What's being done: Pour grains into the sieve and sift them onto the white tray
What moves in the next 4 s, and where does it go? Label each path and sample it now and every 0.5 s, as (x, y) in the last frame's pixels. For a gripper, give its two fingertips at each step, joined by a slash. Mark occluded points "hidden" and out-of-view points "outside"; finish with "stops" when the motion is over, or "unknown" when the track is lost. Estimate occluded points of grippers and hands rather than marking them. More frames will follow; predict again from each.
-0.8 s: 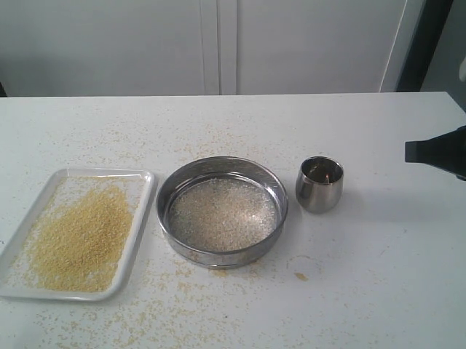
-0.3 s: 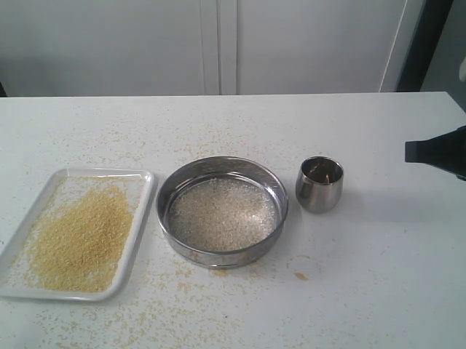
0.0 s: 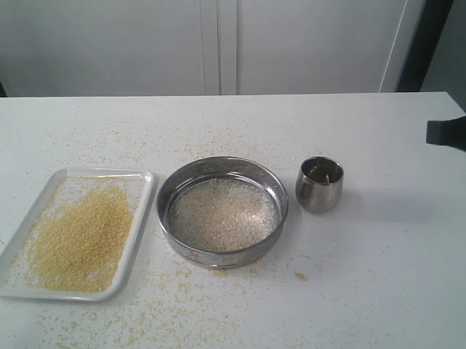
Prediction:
robot's right gripper: (462, 125)/(462, 125) outside outside outside outside outside outside stops

